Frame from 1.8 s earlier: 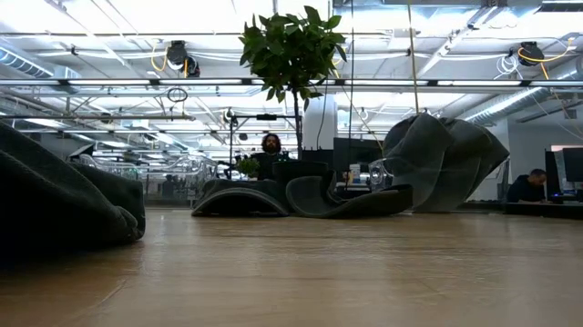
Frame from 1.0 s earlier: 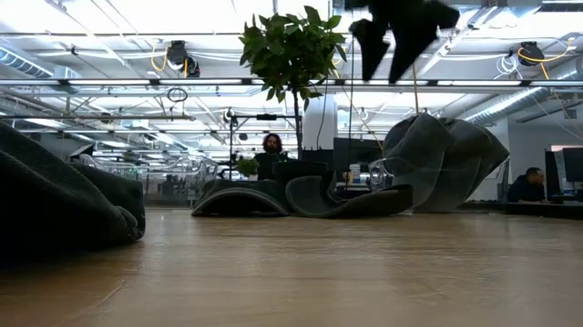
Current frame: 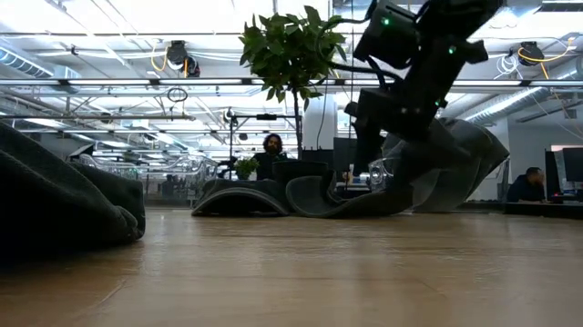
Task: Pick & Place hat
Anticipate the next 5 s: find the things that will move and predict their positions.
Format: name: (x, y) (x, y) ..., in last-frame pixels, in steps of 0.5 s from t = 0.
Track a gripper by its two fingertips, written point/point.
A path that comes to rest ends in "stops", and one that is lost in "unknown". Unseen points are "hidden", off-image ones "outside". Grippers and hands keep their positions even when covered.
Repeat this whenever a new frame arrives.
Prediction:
dark grey baseball cap: (350, 197) (350, 197) (346, 194) (367, 126) (344, 54) (291, 5) hidden hidden hidden hidden hidden
robot's right gripper: (389, 180)/(364, 163) (373, 192)/(352, 172) (358, 177)/(357, 177) (368, 93)/(368, 93) outside outside outside outside outside outside outside

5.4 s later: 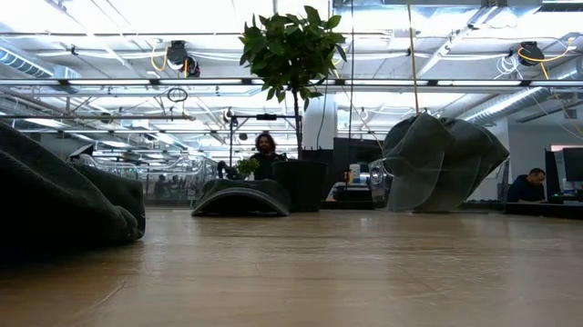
dark grey baseball cap: hidden hidden hidden hidden hidden (191, 13) (169, 27) (150, 61) (145, 85) (134, 104) (125, 121)
robot's left gripper: outside outside outside outside outside outside outside (159, 37)/(158, 36) (153, 57)/(154, 56) (137, 83)/(139, 83) (137, 93)/(140, 94)

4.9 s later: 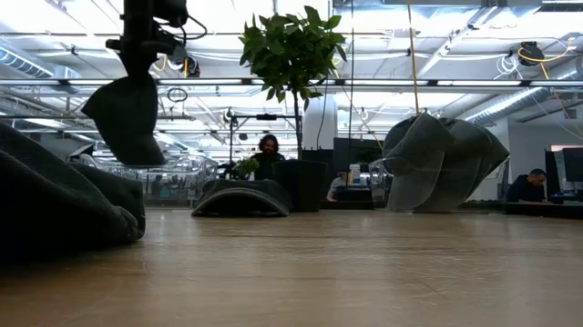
dark grey baseball cap: (126, 118) (125, 133) (124, 147) (123, 159) stops
robot's left gripper: (137, 90)/(140, 91) (130, 106)/(132, 106) (128, 123)/(131, 124) (130, 133)/(133, 133) (137, 113)/(155, 112) (173, 54)/(189, 41) outside outside outside outside outside

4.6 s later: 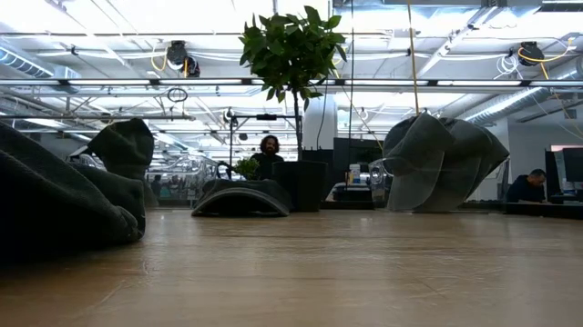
dark grey baseball cap: (56, 198) (56, 198) (56, 198) (57, 198) (60, 199) (70, 164) (92, 109) (143, 53) (215, 22) (248, 8) hidden
robot's left gripper: outside outside (49, 11)/outside (71, 111)/(87, 88) (74, 184)/(89, 177) (90, 189)/(92, 188) (154, 69)/(154, 68) (192, 1)/outside outside outside outside

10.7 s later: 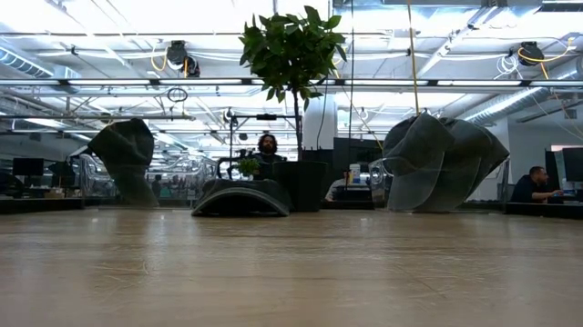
dark grey baseball cap: hidden hidden (204, 14) (178, 30) (172, 57) (170, 99) (162, 136) (156, 155) (151, 151) (146, 154) (146, 155)
robot's left gripper: outside outside outside outside (194, 25)/(195, 25) (186, 67)/(186, 66) (176, 104)/(176, 104) (166, 125)/(166, 124) (161, 111)/(172, 104) (154, 120)/(173, 111) (156, 115)/(172, 112)

